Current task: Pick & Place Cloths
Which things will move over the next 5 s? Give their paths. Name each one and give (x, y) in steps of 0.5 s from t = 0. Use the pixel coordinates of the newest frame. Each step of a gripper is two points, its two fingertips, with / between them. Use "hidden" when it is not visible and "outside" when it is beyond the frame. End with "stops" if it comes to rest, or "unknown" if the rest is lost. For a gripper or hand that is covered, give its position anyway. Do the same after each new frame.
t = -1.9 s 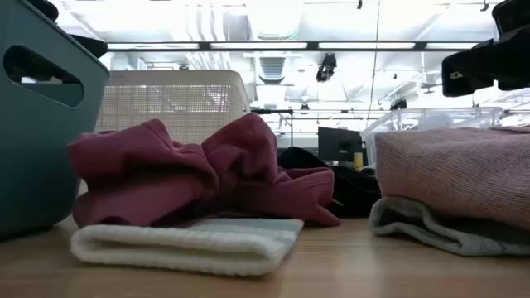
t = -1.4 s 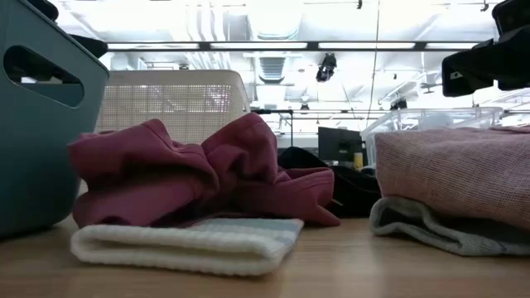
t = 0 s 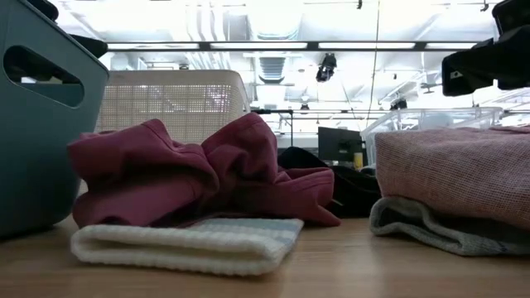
pink button-up shirt: (468, 175) (468, 175) (468, 175) (468, 175) (467, 176) (466, 177) (458, 178) (448, 173) (431, 142) (413, 100) (394, 80)
grey striped sock: (451, 227) (451, 227) (451, 227) (451, 227) (451, 227) (450, 228) (439, 228) (414, 227) (380, 214) (368, 194) (366, 190)
robot's left gripper: (100, 40)/(97, 38) (100, 40)/(97, 38) (100, 40)/(97, 38) (100, 40)/(97, 38) (100, 40)/(97, 38) (100, 40)/(97, 38) (100, 40)/(97, 38) (100, 40)/(97, 38) (100, 40)/(97, 38) (100, 39)/(97, 37) outside
robot's right gripper: (450, 60)/(450, 60) (439, 19)/(439, 19) (446, 22)/(446, 24) outside outside outside outside outside (487, 33)/(487, 35) outside outside

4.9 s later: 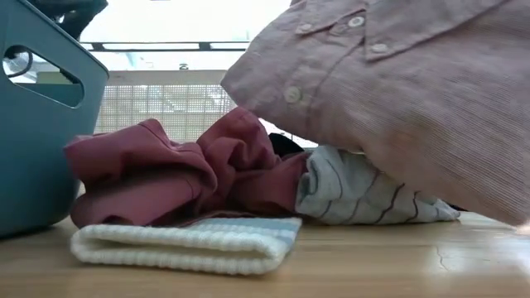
pink button-up shirt: (397, 84) (381, 63) (379, 60) (364, 54) (320, 49) (286, 40) (272, 21) (265, 26) (263, 25) (242, 18) (220, 11)
grey striped sock: (366, 190) (368, 188) (376, 213) stops

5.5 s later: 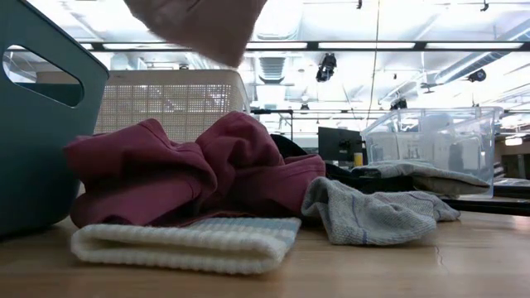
pink button-up shirt: (199, 4) (178, 44) (168, 75) (161, 101) (157, 120) (156, 131) stops
robot's left gripper: outside outside (176, 32)/(178, 30) (181, 70)/(184, 68) (169, 89)/(175, 85) (160, 74)/(178, 66) (165, 45)/(180, 31) (163, 29)/(176, 10) (162, 20)/outside (164, 14)/outside (164, 15)/outside
robot's right gripper: outside outside outside outside outside outside outside outside/(301, 9) (295, 64)/(308, 77) (302, 84)/(312, 95) (292, 142)/(302, 148)

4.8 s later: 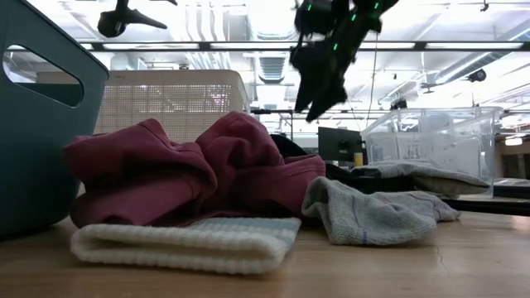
blue plaid cloth: hidden hidden hidden hidden (305, 137) (301, 101) (271, 79) (241, 57) (215, 57) (192, 72) hidden
robot's left gripper: (164, 15)/outside (165, 18)/outside (165, 18)/outside (165, 18)/outside (166, 20)/outside (166, 20)/outside (167, 18)/outside outside outside outside outside
robot's right gripper: (295, 116)/(306, 125) (302, 192)/(312, 187) (288, 208)/(295, 207) (293, 185)/(294, 186) (290, 113)/(291, 115) (294, 62)/(296, 64) (276, 9)/(277, 12) outside (203, 38)/(204, 41) (184, 39)/(192, 55) (185, 4)/(195, 33)

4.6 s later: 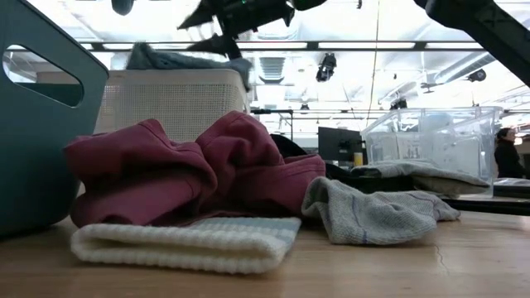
robot's right gripper: (178, 24)/(187, 43) (189, 2)/(198, 31) outside outside outside (323, 11)/(323, 11) (346, 77)/(346, 77) (359, 108)/(360, 114) (385, 134)/(381, 144) (397, 173)/(388, 176) (376, 167)/(376, 167)

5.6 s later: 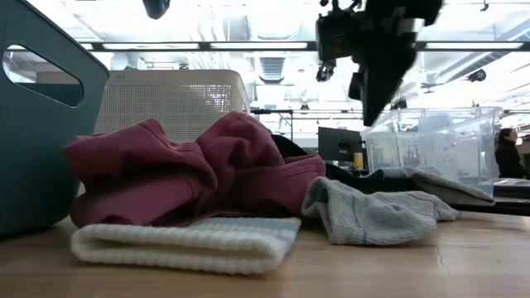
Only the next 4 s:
light grey sock: (429, 184) (417, 178) (405, 172) (383, 153) (348, 116) (327, 83) (363, 62) (397, 83) (431, 131)
robot's right gripper: (371, 121)/(370, 125) (410, 176)/(400, 177) (396, 183)/(395, 182) (335, 114)/(335, 114) (312, 51)/(312, 51) (340, 16)/(340, 16) outside (401, 23)/(401, 23) (418, 81)/(418, 81)

